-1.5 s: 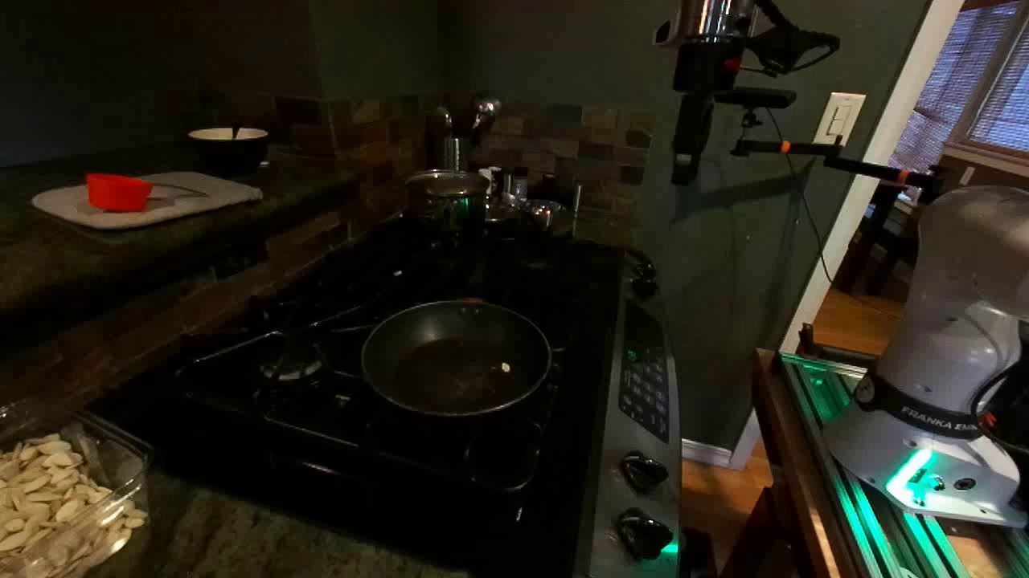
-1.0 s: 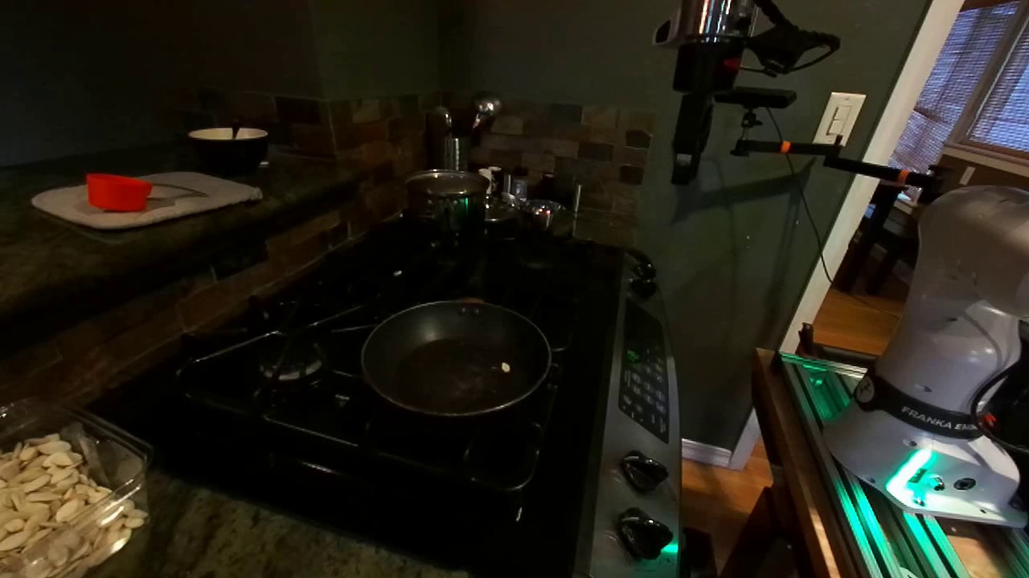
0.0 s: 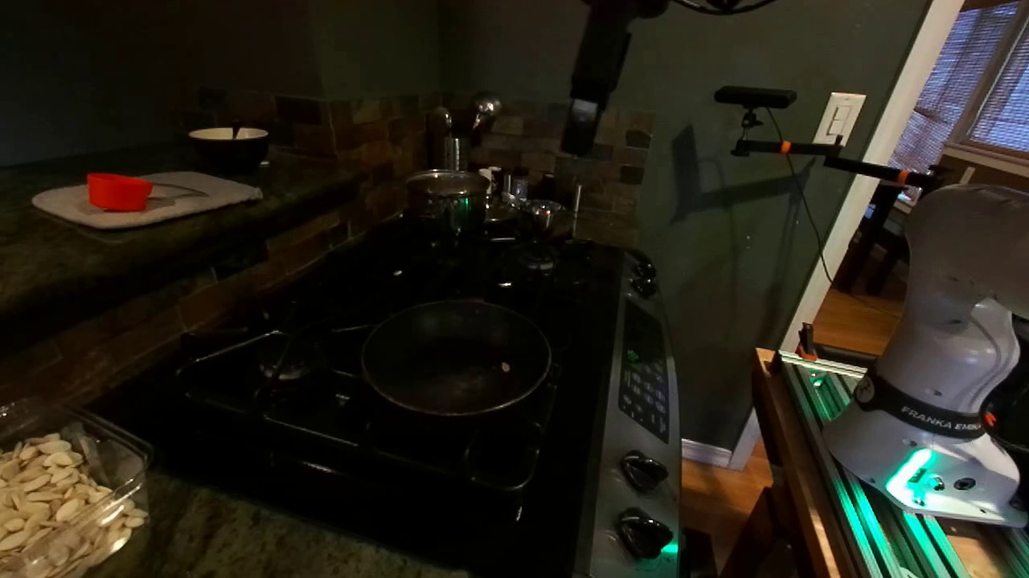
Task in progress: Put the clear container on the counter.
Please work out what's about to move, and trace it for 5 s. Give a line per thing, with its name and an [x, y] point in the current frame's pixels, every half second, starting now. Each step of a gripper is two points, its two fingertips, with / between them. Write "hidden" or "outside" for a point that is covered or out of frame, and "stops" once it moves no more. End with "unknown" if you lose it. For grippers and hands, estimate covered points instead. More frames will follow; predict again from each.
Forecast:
gripper: [578, 150]/[572, 156] [465, 215]/[407, 231] [425, 247]/[350, 269] [417, 247]/[339, 268] [314, 328]/[200, 370] [259, 370]/[136, 406] [216, 422]/[79, 463] [194, 440]/[59, 479] [169, 457]/[97, 476] [131, 455]/[125, 456] [131, 437]/[123, 438]

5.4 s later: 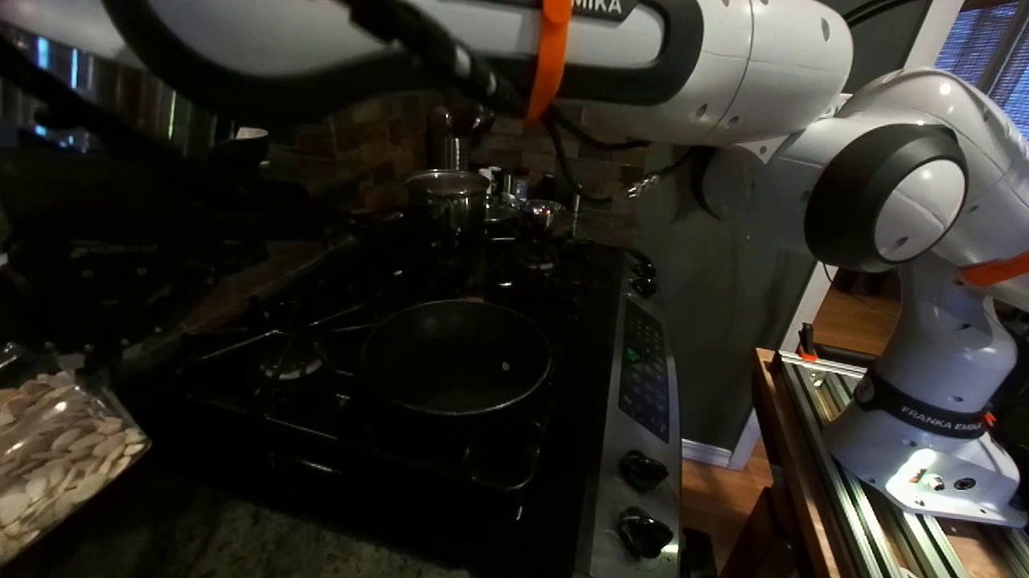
clear container of almonds: [26, 446] [26, 325] [38, 203] [44, 142] [42, 140] [60, 144] [160, 122] [212, 127] [256, 137] [273, 149] [286, 161]
gripper: [107, 383]/[99, 385] [86, 285]/[77, 286] [115, 150]/[107, 148] [127, 111]/[120, 108] [121, 112]/[113, 109] [138, 115]/[131, 113] [231, 105]/[226, 103] [288, 104]/[285, 102] [306, 125]/[303, 124] [316, 135]/[313, 134] [327, 156]/[324, 155]

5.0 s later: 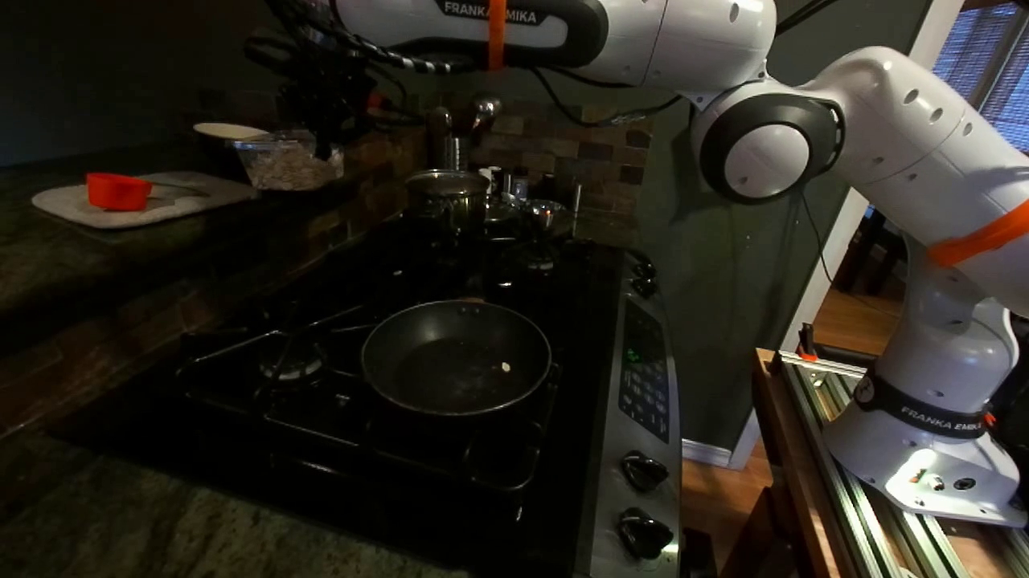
clear container of almonds: [286, 161] [288, 162] [289, 164] [277, 164] [257, 164] stops
black bowl with white interior: [232, 148] [227, 150] [222, 153] [220, 152] [212, 151] stops
grey mat: [146, 199] [146, 199] [146, 199] [135, 199] [113, 201] stops
red measuring cup: [121, 193] [121, 193] [121, 193] [113, 193] [97, 194] stops
gripper: [327, 156]/[324, 155] [329, 162]/[326, 161] [325, 160]/[322, 159] [310, 161]/[307, 159] [290, 164]/[287, 162] [286, 161]/[284, 159] [286, 166]/[273, 154] [291, 174]/[248, 138] [239, 144]/[183, 86] [224, 154]/[161, 100] [240, 115]/[156, 69]

